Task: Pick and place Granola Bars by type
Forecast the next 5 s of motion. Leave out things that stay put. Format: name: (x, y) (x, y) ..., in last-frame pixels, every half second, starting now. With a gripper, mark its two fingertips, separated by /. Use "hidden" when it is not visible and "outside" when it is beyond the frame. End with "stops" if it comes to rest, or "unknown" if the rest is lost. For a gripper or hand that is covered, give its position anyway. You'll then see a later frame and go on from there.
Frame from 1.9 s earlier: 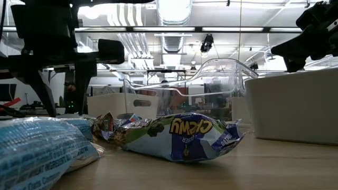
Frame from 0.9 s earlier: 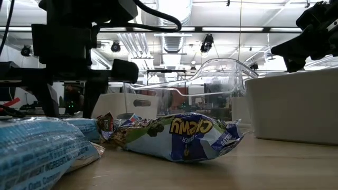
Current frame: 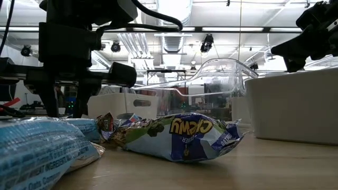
blue Chewy granola bar: (62, 119) (60, 119) (58, 119) (57, 119) (57, 119) (57, 119) (57, 119) (57, 119) (56, 119) (53, 119) (49, 118)
left gripper: (57, 126)/(74, 125) (55, 115)/(71, 115) (52, 104)/(68, 105) (49, 98)/(70, 99) (46, 100)/(81, 99) (37, 114)/(81, 111) (35, 121)/(80, 120) (28, 126)/(70, 125) (28, 126)/(68, 125) (29, 126)/(62, 125) (32, 126)/(49, 125)

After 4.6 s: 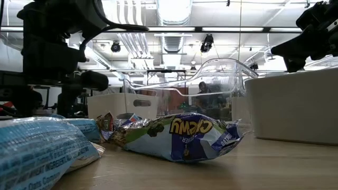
blue Chewy granola bar: (51, 119) (48, 118) (48, 118) (49, 115) (65, 93) (142, 11) (163, 31) (174, 51) (171, 66) (162, 74) (159, 84)
left gripper: (29, 126)/(59, 125) (32, 126)/(47, 125) (33, 125)/(46, 124) (32, 121)/(45, 120) (45, 105)/(56, 95) (120, 27)/(132, 23) (153, 39)/(162, 37) (169, 55)/(177, 54) (167, 70)/(174, 69) (158, 79)/(164, 78) (155, 83)/(162, 81)

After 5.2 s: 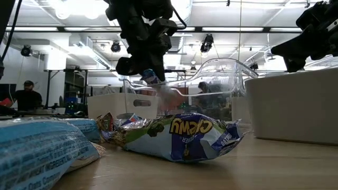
blue Chewy granola bar: (159, 89) (157, 117) stops
left gripper: (156, 84)/(163, 81) (155, 85)/(165, 80) (159, 77)/(167, 68) (147, 69)/(150, 68) (87, 13)/(98, 23) (52, 8)/(77, 19) outside (31, 10)/(98, 21) (29, 65)/(87, 65) (24, 98)/(77, 94) (18, 109)/(69, 108)

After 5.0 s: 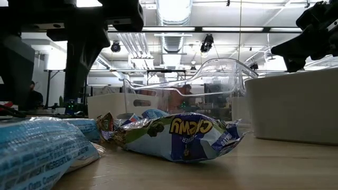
blue and tan granola bar: (68, 129) (68, 129) (68, 129) (68, 129) (68, 129) (68, 129) (68, 129) (63, 129) hidden (25, 125) (51, 69)
left gripper: (18, 109)/(69, 108) (21, 113)/(71, 112) (24, 117)/(74, 115) (27, 121)/(77, 119) (36, 117)/(82, 110) (45, 113)/(89, 105) (46, 138)/(92, 136) (44, 141)/(90, 140) (41, 141)/(68, 140) (34, 139)/(55, 138) (55, 104)/(79, 103)

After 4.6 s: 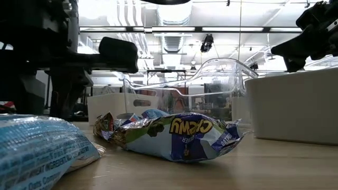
blue and tan granola bar: (25, 125) (57, 55) hidden hidden hidden hidden hidden hidden hidden hidden hidden
left gripper: (33, 139)/(53, 137) (61, 95)/(86, 94) outside outside outside outside outside outside outside outside outside

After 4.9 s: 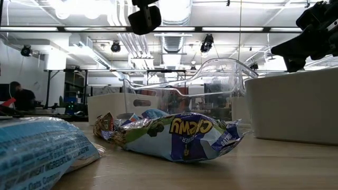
blue and tan granola bar: hidden hidden hidden (147, 1) (153, 3) hidden hidden (293, 3) (296, 11) (290, 22) (289, 18)
left gripper: outside outside outside (140, 0)/(148, 2) (145, 0)/(152, 0) outside outside (289, 0)/(296, 0) (292, 7)/(299, 7) (287, 29)/(293, 30) (287, 24)/(294, 25)

